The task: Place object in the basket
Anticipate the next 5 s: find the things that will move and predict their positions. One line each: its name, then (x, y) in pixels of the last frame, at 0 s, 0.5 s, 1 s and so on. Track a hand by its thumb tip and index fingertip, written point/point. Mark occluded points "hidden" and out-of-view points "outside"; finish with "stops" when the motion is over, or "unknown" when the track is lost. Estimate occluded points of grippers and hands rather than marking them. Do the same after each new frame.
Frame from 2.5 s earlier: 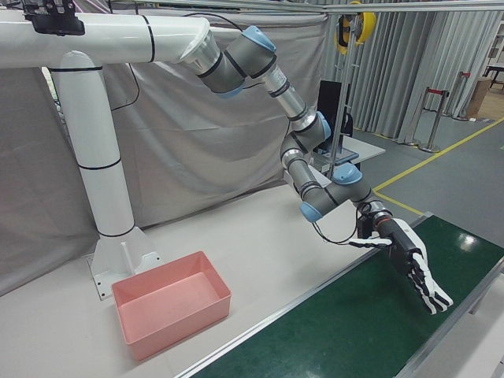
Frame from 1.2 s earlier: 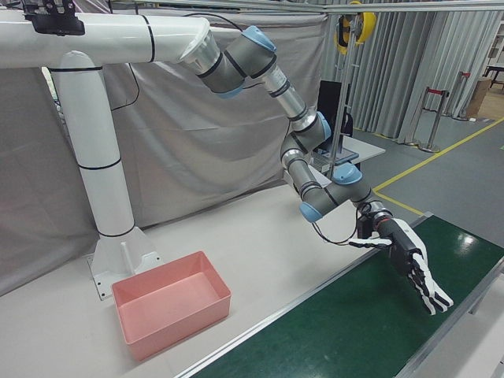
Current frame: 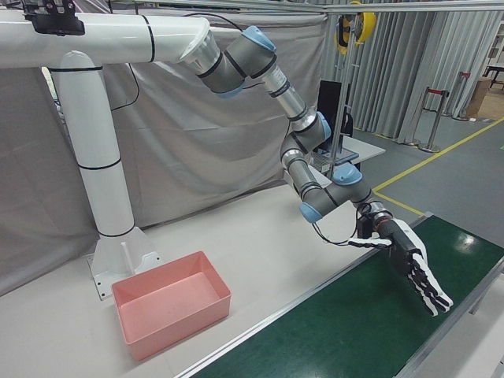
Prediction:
plastic bottle with yellow cap: hidden hidden hidden hidden hidden (192, 376) (208, 375) (220, 373) (232, 370) (244, 367) (255, 363)
five-fingered robot hand: (348, 242)/(449, 307) (349, 243)/(449, 307) (349, 243)/(449, 307) (346, 246)/(445, 312) (344, 249)/(441, 316) (342, 251)/(438, 319) (343, 249)/(439, 317) (343, 248)/(440, 317) (339, 251)/(436, 322) (330, 259)/(427, 335) (320, 269)/(420, 353)

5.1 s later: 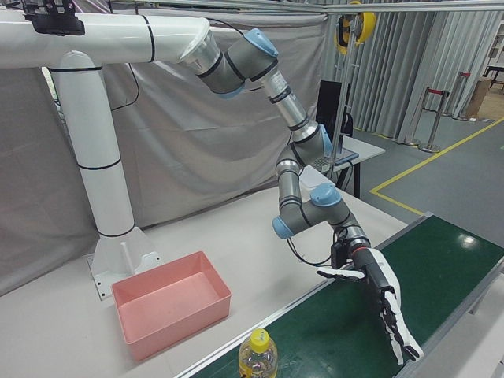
plastic bottle with yellow cap: (257, 362) (267, 358) (277, 354) (287, 350) (296, 346) (293, 339) (291, 332) (269, 312) (231, 286) (184, 258) (175, 253)
five-fingered robot hand: (317, 271)/(418, 358) (303, 278)/(400, 366) (290, 285)/(381, 374) (278, 291)/(363, 376) (269, 295)/(346, 376) (266, 307)/(317, 361) (263, 319)/(287, 344) (243, 303)/(257, 321) (213, 273)/(216, 296) (180, 238)/(165, 269) (170, 232)/(156, 264)

